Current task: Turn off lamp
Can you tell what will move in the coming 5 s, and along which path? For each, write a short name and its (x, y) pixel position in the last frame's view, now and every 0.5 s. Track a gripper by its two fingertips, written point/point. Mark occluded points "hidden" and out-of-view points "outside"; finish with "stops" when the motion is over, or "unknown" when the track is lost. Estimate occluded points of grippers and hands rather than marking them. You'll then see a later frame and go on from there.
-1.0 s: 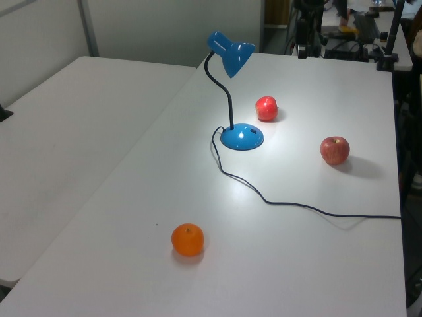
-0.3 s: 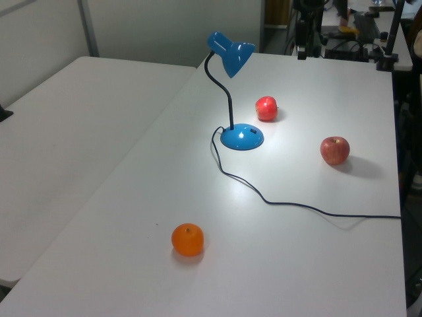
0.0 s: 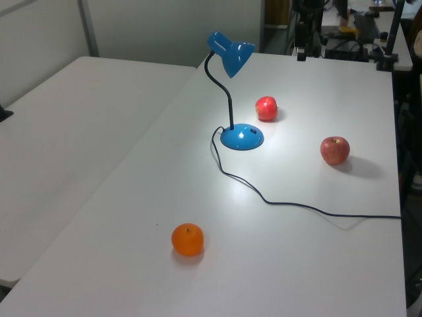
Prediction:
robot gripper: (301, 61)/(301, 59) (303, 62)/(303, 61) (305, 60)/(305, 58) (306, 71)/(306, 70) (294, 98)/(294, 97) (275, 118)/(275, 117) (260, 125)/(260, 124) (255, 128)/(255, 127) (255, 132)/(255, 131) (259, 134)/(259, 133) (277, 123)/(277, 122)

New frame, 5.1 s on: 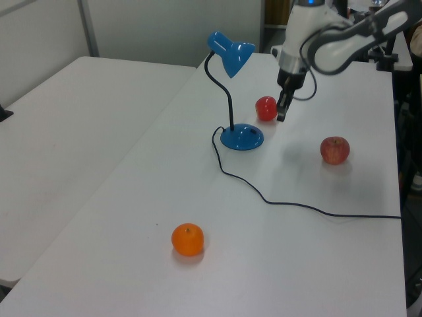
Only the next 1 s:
robot gripper: (280, 121)/(280, 120) (292, 80)/(292, 78) (295, 58)/(295, 57)

